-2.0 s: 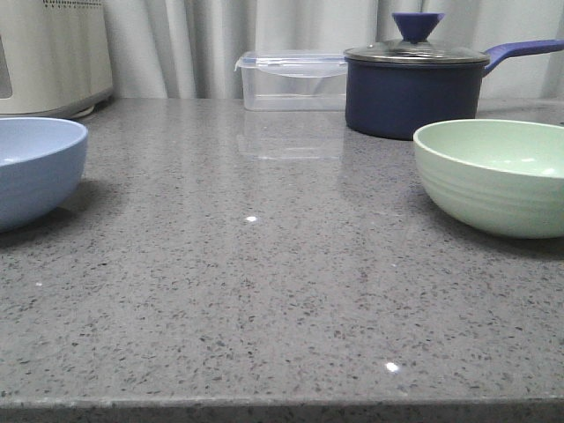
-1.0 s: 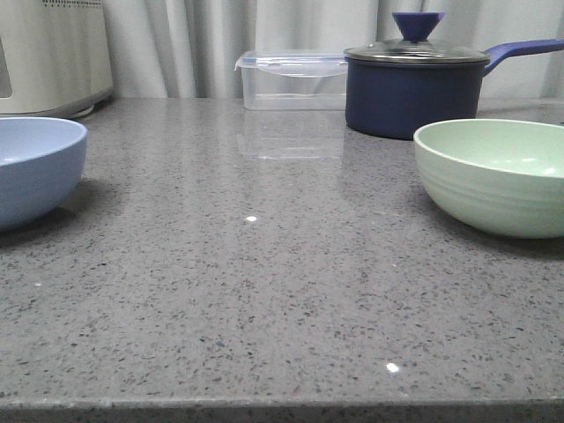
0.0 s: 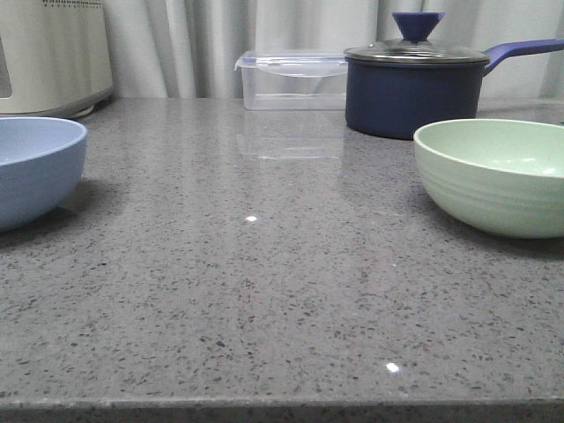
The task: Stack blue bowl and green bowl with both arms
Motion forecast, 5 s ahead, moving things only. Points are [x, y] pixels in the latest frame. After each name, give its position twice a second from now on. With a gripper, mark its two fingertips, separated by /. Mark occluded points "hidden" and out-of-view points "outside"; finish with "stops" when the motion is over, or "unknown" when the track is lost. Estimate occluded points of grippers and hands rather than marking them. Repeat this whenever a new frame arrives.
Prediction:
green bowl: [515, 178] [515, 178] [515, 178] [515, 178] [515, 178] [506, 171] [461, 139] [416, 106] [289, 151] [259, 167] [258, 169]
robot's right gripper: outside outside outside outside outside outside outside [483, 99]/[487, 99] [342, 138]/[345, 138] [317, 140]/[346, 143] [332, 80]/[364, 85]

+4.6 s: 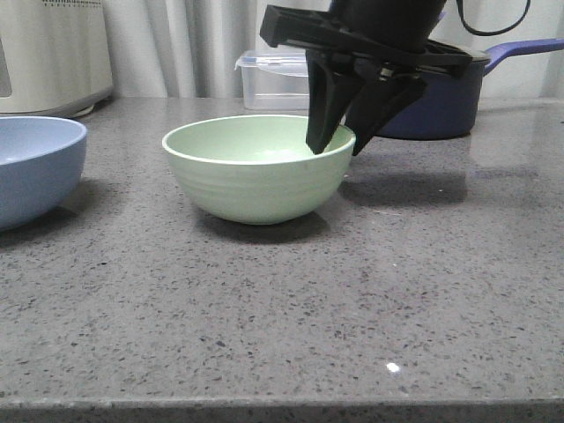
blue bowl: [4, 174] [4, 174] [4, 174] [4, 174] [4, 174] [4, 174] [4, 174] [4, 174] [4, 172] [58, 119] [147, 34]
robot's right gripper: [315, 140]/[347, 143] [348, 78]/[374, 82] [399, 153]/[399, 153] [367, 194]/[367, 194] [361, 191]/[361, 191] [358, 188]/[358, 188] stops

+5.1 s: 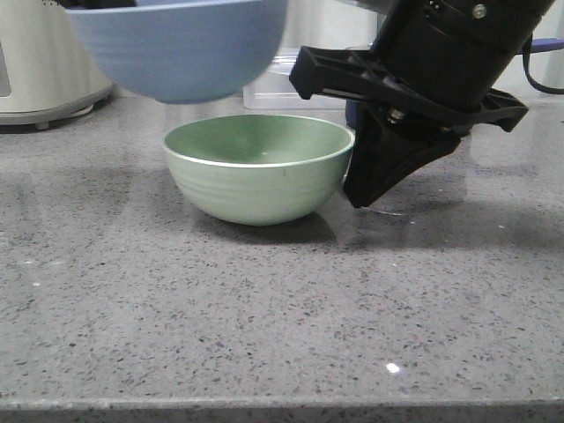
blue bowl: [179, 46] [223, 71] [253, 89] [254, 135] stops
robot's left gripper: outside [188, 34]/[190, 34] [214, 36]/[217, 36] [199, 41]/[237, 31] [156, 10]/outside outside outside outside outside outside outside
robot's right gripper: [357, 188]/[357, 188] [357, 188]/[357, 188] [357, 188]/[357, 188] [357, 188]/[357, 188] [362, 172]/[362, 172] [475, 105]/[475, 105] outside outside outside stops

